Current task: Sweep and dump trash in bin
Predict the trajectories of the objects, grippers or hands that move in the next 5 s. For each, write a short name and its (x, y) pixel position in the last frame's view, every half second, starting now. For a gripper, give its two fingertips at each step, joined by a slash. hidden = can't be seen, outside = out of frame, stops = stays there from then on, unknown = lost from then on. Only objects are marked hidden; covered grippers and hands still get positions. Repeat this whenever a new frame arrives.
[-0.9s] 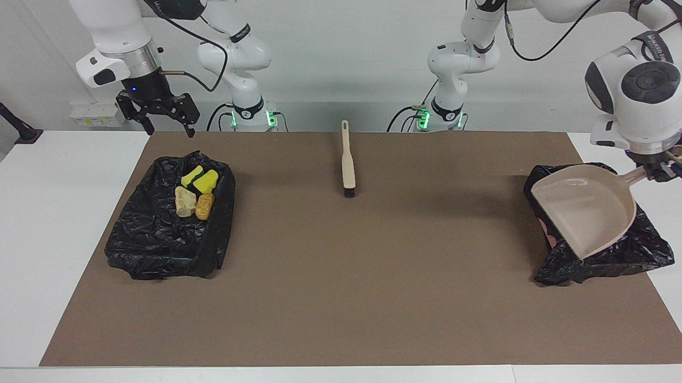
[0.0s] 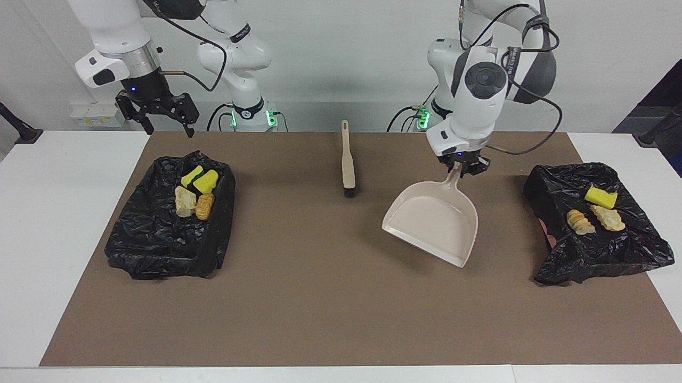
beige dustpan: (434, 218) (373, 223) (350, 235) (341, 242) stops
robot's left gripper: (452, 172)/(462, 176) (370, 178)/(380, 180) (344, 197)/(354, 198) (340, 206)/(366, 207) (381, 214)/(413, 216) (437, 206)/(470, 212) (499, 202)/(533, 208) (532, 182)/(568, 187) (535, 150)/(572, 151) (527, 145)/(562, 146) (524, 145)/(560, 147)

